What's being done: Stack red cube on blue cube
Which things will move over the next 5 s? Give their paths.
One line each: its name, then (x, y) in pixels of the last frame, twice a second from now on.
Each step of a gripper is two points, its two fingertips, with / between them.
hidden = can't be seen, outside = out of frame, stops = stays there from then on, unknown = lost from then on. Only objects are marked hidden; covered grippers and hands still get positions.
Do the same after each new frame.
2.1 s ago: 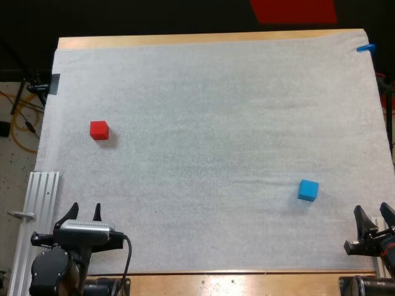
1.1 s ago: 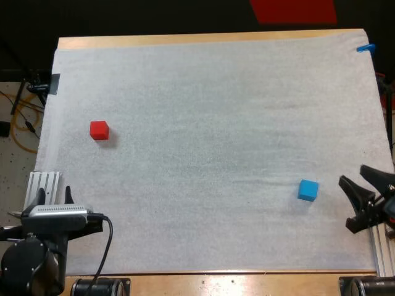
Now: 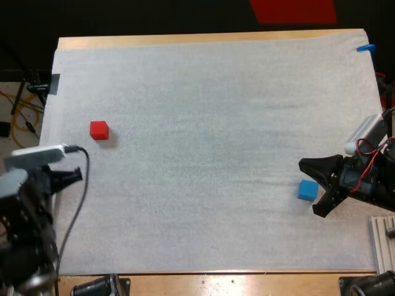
red cube: (99, 130) (99, 130) (99, 130) (99, 130) (99, 130) (119, 137) (143, 145) (155, 149) stops
robot's left gripper: (32, 162)/(40, 159) (49, 137)/(49, 137) (72, 118)/(72, 118) (80, 120)/(80, 120) (85, 125)/(85, 125) (108, 124)/(108, 124) (138, 134)/(138, 134) (151, 127)/(151, 127) (122, 110)/(122, 110) (106, 158)/(106, 158) (88, 192)/(101, 196)
robot's right gripper: (301, 164)/(301, 164) (301, 164)/(301, 164) (301, 164)/(301, 164) (303, 162)/(303, 162) (305, 160)/(305, 160) (305, 160)/(305, 160) (305, 159)/(305, 159) (305, 157)/(305, 157) (305, 156)/(305, 156) (305, 156)/(305, 156) (285, 156)/(302, 130)

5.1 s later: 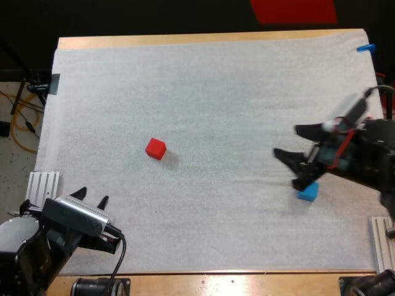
red cube: (156, 149) (156, 149) (156, 149) (156, 149) (156, 149) (155, 147) (170, 119) (194, 74) (256, 66) (287, 111) (311, 154)
robot's left gripper: (84, 193)/(106, 200) (79, 201)/(109, 209) (79, 203)/(109, 211) (79, 203)/(109, 211) (79, 203)/(109, 211) (79, 203)/(109, 211) (91, 203)/(118, 214) (123, 200)/(145, 220) (144, 187)/(164, 209) stops
robot's right gripper: (274, 155)/(290, 126) (205, 149)/(215, 121) (161, 149)/(164, 121) (148, 148)/(151, 123) (152, 155)/(155, 131) (157, 152)/(159, 135) (152, 134)/(156, 116) (194, 82)/(204, 63) (253, 76)/(266, 58) (285, 123)/(300, 106) (307, 164)/(324, 150)

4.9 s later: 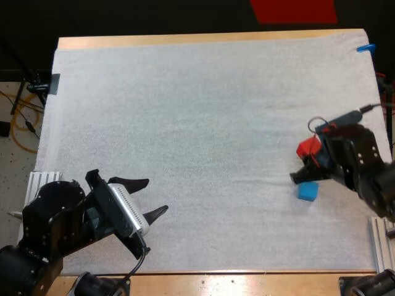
red cube: (310, 150) (316, 173) (315, 181) (313, 183) stops
robot's left gripper: (146, 185)/(165, 207) (146, 185)/(165, 207) (146, 186)/(165, 208) (147, 185)/(166, 206) (147, 184)/(166, 207) (147, 184)/(166, 207) (147, 184)/(166, 207) (138, 164)/(160, 182) (90, 111)/(118, 118) (70, 145)/(101, 149) (71, 210)/(102, 215)
robot's right gripper: (304, 159)/(320, 145) (311, 181)/(328, 169) (310, 188)/(326, 177) (305, 189)/(321, 177) (307, 193)/(322, 181) (306, 193)/(321, 181) (304, 191)/(329, 173) (293, 146)/(322, 126) (339, 120)/(374, 109) (376, 137)/outside (373, 189)/outside

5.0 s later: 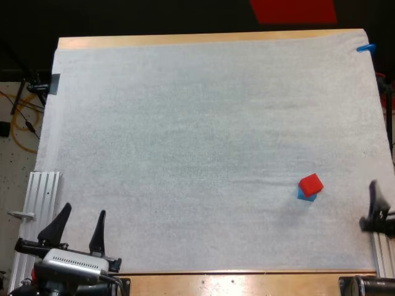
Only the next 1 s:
robot's left gripper: (71, 210)/(102, 215) (74, 214)/(104, 217) (85, 208)/(112, 209)
robot's right gripper: (373, 189)/outside (359, 206)/outside (355, 206)/outside

